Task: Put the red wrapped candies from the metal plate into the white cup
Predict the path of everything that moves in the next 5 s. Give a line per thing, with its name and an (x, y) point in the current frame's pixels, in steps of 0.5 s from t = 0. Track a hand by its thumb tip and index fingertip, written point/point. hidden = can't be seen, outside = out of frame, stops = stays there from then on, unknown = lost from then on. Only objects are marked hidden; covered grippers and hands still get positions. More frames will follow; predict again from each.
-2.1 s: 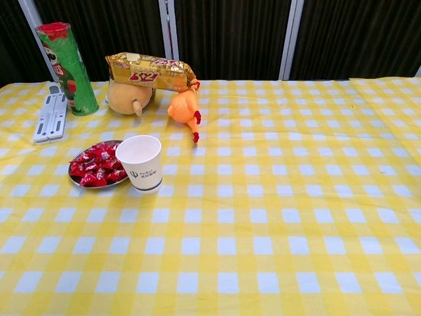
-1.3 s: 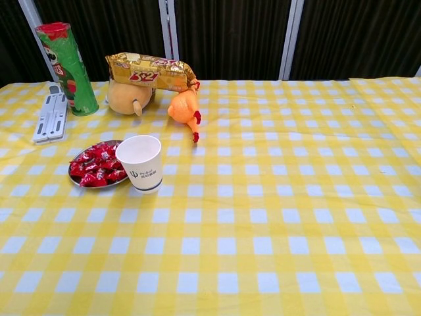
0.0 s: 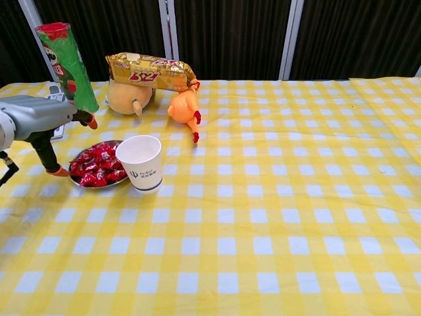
red wrapped candy: (78, 170) (78, 170) (76, 171) (73, 176) (69, 180) (63, 182) stops
red wrapped candy: (89, 157) (89, 157) (89, 157) (90, 157) (86, 144) (79, 121) (80, 101) (100, 101) (127, 117) (133, 119) (129, 122)
red wrapped candy: (109, 163) (109, 163) (109, 163) (107, 162) (104, 151) (100, 132) (104, 116) (123, 118) (147, 135) (156, 142) hidden
red wrapped candy: (96, 179) (96, 179) (98, 177) (96, 170) (92, 151) (87, 128) (90, 110) (110, 111) (134, 126) (140, 136) (137, 156)
left robot hand: (68, 174)/(95, 128) (82, 178)/(103, 141) (90, 182)/(110, 148) (96, 177)/(108, 153) (96, 160)/(103, 145) (91, 137)/(96, 128) (93, 120)/(98, 110) (112, 122)/(118, 110) (136, 137)/(141, 127) (142, 142)/(146, 133) (138, 143)/(144, 132)

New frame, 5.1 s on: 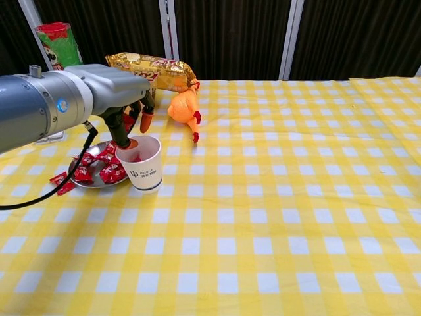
red wrapped candy: (128, 122) (85, 227) stops
red wrapped candy: (107, 155) (107, 155) (107, 155) (107, 155) (107, 155) (106, 156) (105, 157) (105, 160) (102, 163) (91, 152) (81, 129)
red wrapped candy: (114, 146) (114, 146) (114, 146) (114, 146) (114, 146) (114, 147) (114, 149) (114, 157) (112, 156) (116, 153) (116, 152)
left robot hand: (137, 144)/(143, 132) (139, 143)/(148, 128) (134, 140)/(149, 111) (83, 139)/(102, 104) (80, 157)/(99, 121) (95, 168)/(111, 136) (102, 176)/(118, 146) (104, 176)/(117, 152) (101, 174)/(111, 155) (94, 162)/(97, 148) (85, 137)/(87, 126)

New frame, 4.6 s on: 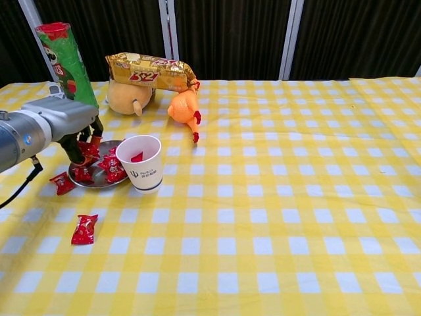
red wrapped candy: (88, 149) (79, 124) (111, 113) (143, 145) (147, 160) stops
red wrapped candy: (116, 152) (116, 152) (116, 152) (116, 152) (116, 152) (116, 152) (116, 152) (116, 153) (115, 159) (111, 162) (105, 144)
red wrapped candy: (110, 164) (110, 164) (110, 164) (110, 164) (110, 164) (110, 164) (110, 164) (110, 164) (108, 165) (103, 163) (98, 142)
left robot hand: (93, 159)/(94, 146) (84, 132)/(86, 121) (114, 121)/(116, 110) (137, 153)/(143, 138) (136, 146)/(145, 129) (106, 150)/(120, 121) (93, 159)/(109, 125) (103, 170)/(119, 141) (105, 175)/(119, 153) (102, 173)/(111, 158) (99, 153)/(105, 141)

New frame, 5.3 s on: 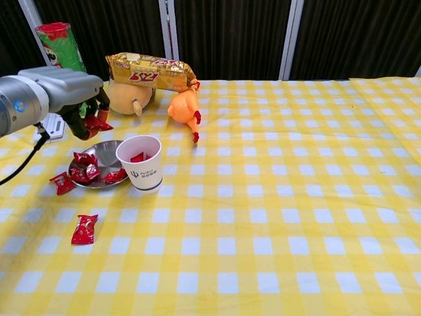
red wrapped candy: (84, 229) (84, 229) (84, 229) (84, 229) (84, 229) (84, 229) (85, 229) (86, 229) (90, 229) (84, 225) (92, 204)
red wrapped candy: (101, 125) (127, 120) (150, 139) (151, 155) stops
red wrapped candy: (93, 122) (116, 117) (137, 136) (136, 159) stops
left robot hand: (97, 131)/(101, 121) (121, 127)/(126, 117) (142, 141)/(148, 132) (137, 138)/(146, 127) (111, 138)/(130, 110) (65, 192)/(95, 158) (59, 224)/(90, 194) (74, 235)/(101, 211) (84, 238)/(104, 219) (78, 230)/(86, 218) (87, 210)/(96, 198)

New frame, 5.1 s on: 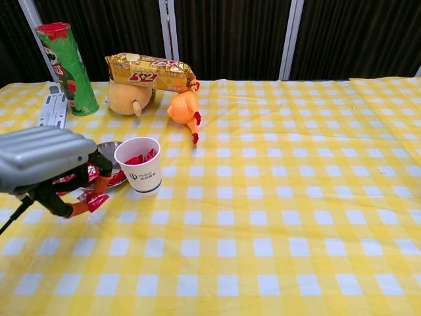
red wrapped candy: (63, 184) (63, 184) (63, 184) (63, 184) (63, 184) (63, 184) (63, 184) (63, 185) (63, 186) (62, 190) (62, 197)
red wrapped candy: (93, 199) (125, 149) (144, 148) (151, 153) stops
left robot hand: (88, 205)/(97, 194) (119, 154)/(126, 142) (136, 150)/(142, 138) (124, 149)/(136, 128) (52, 152)/(68, 134) (23, 172)/(44, 164) (23, 177)/(44, 169) (33, 180)/(53, 170) (46, 185)/(65, 176) (44, 190)/(63, 180) (40, 196)/(60, 186)

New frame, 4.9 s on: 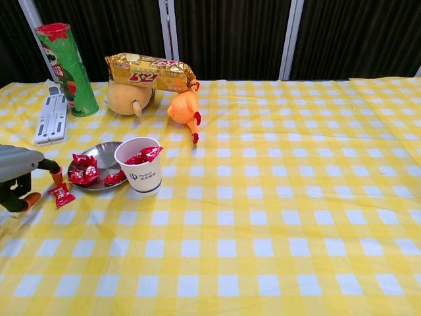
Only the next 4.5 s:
red wrapped candy: (62, 196) (63, 204) (63, 211) (63, 212) (63, 212) (66, 212) (80, 186) (111, 146) (136, 147) (139, 153)
left robot hand: (39, 195)/(59, 185) (43, 201)/(62, 192) (39, 217)/(64, 186) (44, 214)/(67, 184) (52, 216)/(69, 195) (59, 216)/(71, 202) (73, 188)/(81, 178) (105, 148)/(111, 138) (130, 149)/(136, 136) (126, 150)/(135, 130)

